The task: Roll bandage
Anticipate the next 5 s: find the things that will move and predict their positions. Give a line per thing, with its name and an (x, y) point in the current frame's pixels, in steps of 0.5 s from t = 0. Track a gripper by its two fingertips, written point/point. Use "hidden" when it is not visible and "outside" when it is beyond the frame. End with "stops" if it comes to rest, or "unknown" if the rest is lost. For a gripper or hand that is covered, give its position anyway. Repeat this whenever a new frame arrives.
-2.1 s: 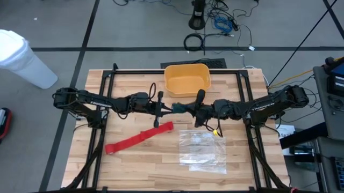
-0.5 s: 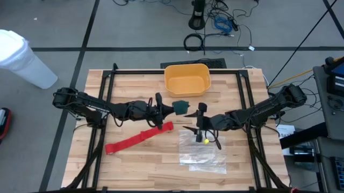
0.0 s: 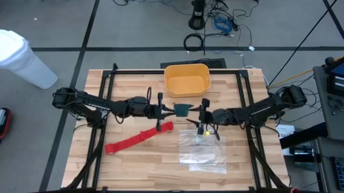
dark green bandage: (182, 110) (182, 109) (182, 107) (182, 108) (179, 111) (178, 112) (177, 111) (177, 112) (180, 114) (180, 118) (180, 120)
robot's left gripper: (177, 112)/(177, 113) (178, 110)/(178, 111) (178, 109)/(178, 109) (178, 108)/(178, 109) (173, 114)/(173, 114) (173, 115)/(173, 115) (173, 113)/(173, 114) (173, 115)/(173, 115) (174, 123)/(174, 123) (175, 114)/(175, 114) (178, 111)/(178, 112)
robot's right gripper: (186, 119)/(188, 111) (186, 116)/(186, 108) (185, 116)/(186, 107) (187, 105)/(190, 97) (185, 118)/(185, 110) (184, 116)/(185, 110) (184, 119)/(185, 111) (184, 112)/(184, 111) (181, 102)/(181, 102) (180, 124)/(180, 124) (178, 133)/(178, 133)

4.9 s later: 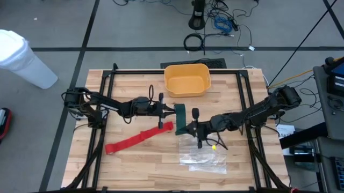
dark green bandage: (181, 120) (179, 122) (177, 119) (177, 110) (177, 111) (177, 114) (177, 118) (177, 122) stops
robot's left gripper: (178, 111)/(178, 112) (177, 114)/(177, 115) (174, 109)/(174, 109) (173, 107)/(173, 107) (174, 107)/(174, 107) (174, 111)/(174, 112) (174, 114)/(174, 115) (174, 130)/(173, 131) (173, 133)/(173, 134) (174, 125)/(174, 126) (175, 119)/(175, 119)
robot's right gripper: (179, 131)/(179, 131) (178, 135)/(178, 133) (178, 138)/(177, 131) (179, 124)/(179, 118) (183, 119)/(186, 113) (177, 129)/(178, 122) (177, 124)/(177, 124) (176, 110)/(176, 110) (180, 107)/(180, 107) (179, 119)/(179, 119) (176, 125)/(176, 123)

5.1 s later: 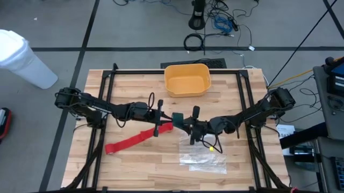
dark green bandage: (178, 121) (177, 117) (176, 114) (176, 114) (176, 115) (175, 118) (175, 121) (175, 120) (175, 119) (175, 117) (175, 114)
robot's right gripper: (176, 127)/(176, 124) (179, 130)/(179, 126) (183, 133)/(185, 127) (184, 126)/(185, 120) (179, 127)/(179, 120) (177, 125)/(177, 119) (178, 126)/(178, 124) (178, 126)/(178, 126) (178, 125)/(178, 125) (182, 123)/(182, 118) (180, 120)/(180, 117)

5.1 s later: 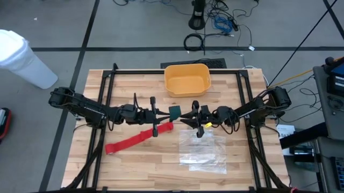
robot's left gripper: (173, 115)/(173, 115) (174, 115)/(174, 116) (175, 115)/(175, 116) (175, 116)/(175, 117) (174, 110)/(174, 110) stops
robot's right gripper: (180, 120)/(180, 117) (180, 117)/(179, 113) (180, 115)/(180, 115) (178, 113)/(178, 113) (181, 126)/(181, 126) (183, 120)/(183, 119) (180, 115)/(181, 113) (181, 112)/(182, 110) (180, 113)/(180, 113) (178, 122)/(178, 122) (180, 122)/(182, 119)

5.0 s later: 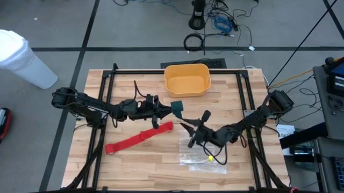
dark green bandage: (177, 109) (177, 109) (177, 110) (176, 111) (175, 114) (176, 118) (175, 116) (175, 114) (173, 113) stops
robot's left gripper: (175, 108)/(175, 109) (175, 108)/(175, 109) (175, 108)/(175, 109) (175, 108)/(175, 109) (174, 109)/(175, 109) (173, 113)/(173, 114) (172, 108)/(172, 109) (172, 105)/(172, 106) (168, 114)/(168, 114) (169, 113)/(169, 114) (170, 116)/(170, 116)
robot's right gripper: (180, 122)/(182, 119) (177, 116)/(180, 111) (178, 113)/(179, 112) (175, 118)/(175, 118) (174, 129)/(174, 129) (178, 134)/(178, 134) (184, 137)/(184, 137) (181, 138)/(181, 138) (182, 133)/(182, 133) (180, 139)/(180, 134) (177, 122)/(179, 113)

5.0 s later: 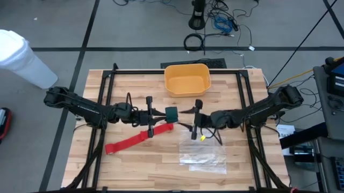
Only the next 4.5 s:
dark green bandage: (171, 115) (171, 115) (172, 113) (172, 113) (173, 114) (173, 115) (173, 116) (174, 120) (175, 122) (175, 123)
robot's left gripper: (170, 116)/(170, 116) (170, 116)/(170, 116) (170, 114)/(170, 115) (170, 115)/(170, 116) (170, 112)/(170, 113) (170, 114)/(170, 114) (170, 119)/(170, 120) (171, 132)/(171, 132) (172, 130)/(171, 131) (173, 125)/(173, 125)
robot's right gripper: (177, 122)/(179, 113) (175, 120)/(175, 112) (173, 122)/(172, 116) (172, 119)/(172, 119) (178, 130)/(178, 130) (175, 121)/(175, 121) (175, 109)/(175, 109) (176, 106)/(176, 106) (178, 113)/(178, 113) (176, 122)/(176, 122)

